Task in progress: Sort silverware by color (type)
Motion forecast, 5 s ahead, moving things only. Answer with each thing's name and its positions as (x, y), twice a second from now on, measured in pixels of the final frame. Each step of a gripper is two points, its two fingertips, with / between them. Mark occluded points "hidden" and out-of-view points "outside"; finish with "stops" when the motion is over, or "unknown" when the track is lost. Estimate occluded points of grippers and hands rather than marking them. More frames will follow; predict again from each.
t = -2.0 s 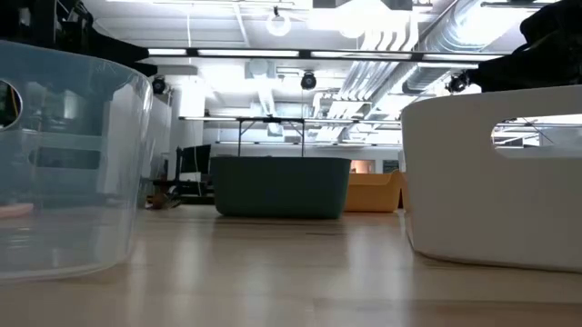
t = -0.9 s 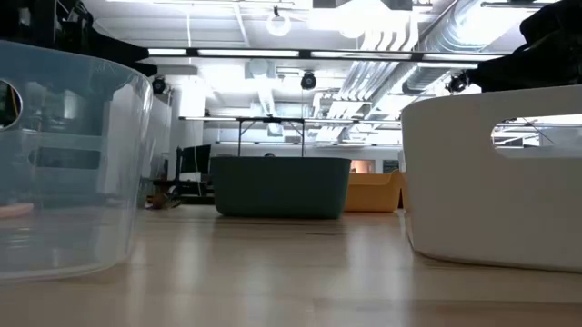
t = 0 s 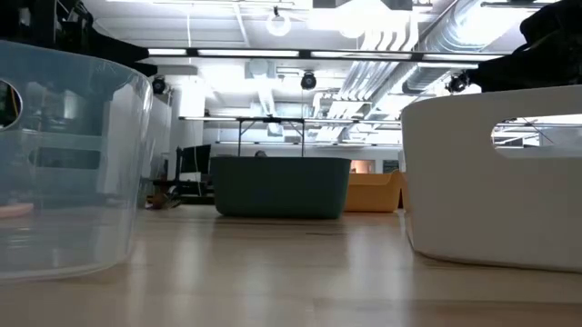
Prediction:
robot's right gripper: (478, 70)/(468, 76) (478, 70)/(468, 76) (478, 70)/(467, 76) (477, 71)/(467, 77) (477, 71)/(467, 76) (458, 28)/(455, 38) (446, 86)/(452, 92) (478, 164)/(496, 162) (472, 198)/(489, 195) (479, 211)/(493, 208) (489, 212)/(490, 212)

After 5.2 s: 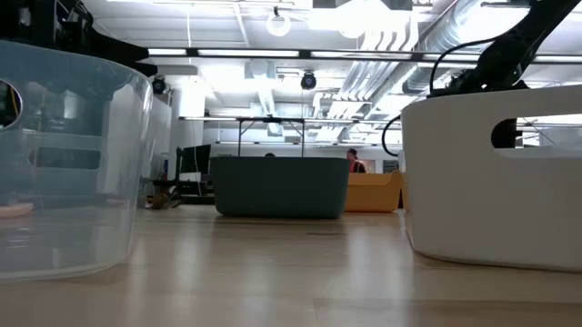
iridescent metal fork: hidden hidden hidden (426, 132) (410, 70) (392, 36) (367, 43) (328, 45) (310, 49) (292, 53) (284, 55)
robot's left gripper: (157, 70)/(149, 57) (157, 70)/(149, 57) (157, 70)/(149, 57) (157, 70)/(149, 57) (157, 70)/(149, 57) (155, 51)/(148, 34) (156, 35)/(150, 13) (218, 36)/(219, 22) (258, 46)/(262, 34) (286, 44)/(288, 30) (289, 44)/(291, 39)
robot's right gripper: (490, 213)/(491, 213) (489, 214)/(489, 214) (479, 187)/(479, 186) (462, 137)/(462, 137) (409, 78)/(409, 78) (394, 59)/(394, 59) (371, 70)/(371, 70) (321, 69)/(321, 69) (297, 75)/(297, 75) (294, 85)/(294, 85) (290, 90)/(290, 90)

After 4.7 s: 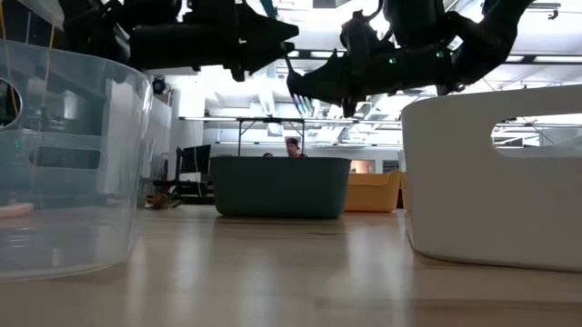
iridescent metal fork: (285, 55) (284, 55) (273, 64) (278, 100) hidden hidden hidden hidden hidden hidden hidden
robot's left gripper: (296, 47)/(300, 34) (287, 41)/(287, 41) (277, 59)/(277, 59) (284, 96)/(284, 96) (287, 150)/(287, 150) (286, 149)/(283, 151) (255, 92)/(252, 88) (228, 62)/(228, 56) (219, 78)/(221, 74) (155, 162)/(163, 166) (160, 186)/(160, 196)
robot's right gripper: (290, 87)/(290, 87) (290, 89)/(290, 90) (307, 93)/(312, 100) (347, 83)/(354, 87) (359, 73)/(366, 76) (359, 72)/(366, 75) (360, 73)/(367, 76) (357, 68)/(364, 72) (357, 70)/(364, 74) stops

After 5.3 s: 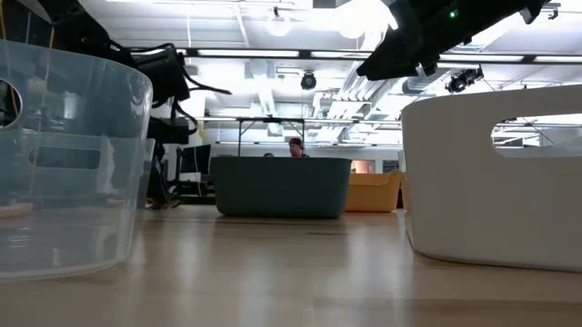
iridescent metal fork: (168, 203) (168, 201) (172, 184) (179, 157) (198, 111) (239, 52) (264, 57) (268, 102) (271, 141) (271, 153) hidden
robot's left gripper: (164, 187)/(163, 199) (160, 197)/(160, 202) (156, 196)/(156, 197) (169, 162)/(169, 162) (200, 71)/(200, 71) outside outside (266, 58)/(266, 58) (281, 113)/(281, 113) (282, 109)/(285, 109) (257, 56)/(261, 50)

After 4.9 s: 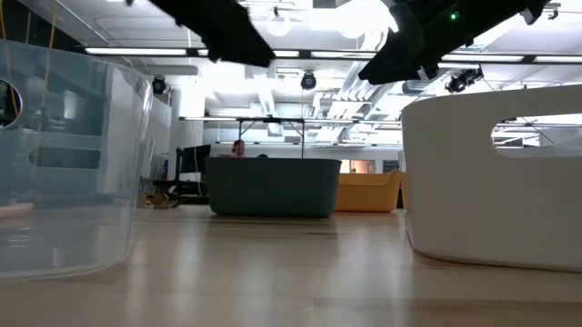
iridescent metal fork: hidden hidden hidden hidden hidden hidden hidden hidden hidden (393, 90) (355, 62)
robot's left gripper: (266, 63)/(271, 58) (223, 37)/(224, 28) (217, 38)/(217, 29) stops
robot's right gripper: (360, 77)/(367, 81) (356, 69)/(363, 74) (356, 67)/(363, 73) (356, 68)/(363, 75) (457, 133)/(469, 135) (499, 198)/(516, 199) (512, 216)/(531, 216) (517, 222)/(521, 222) (501, 189)/(501, 189) (422, 113)/(422, 113) (327, 34)/(327, 34)

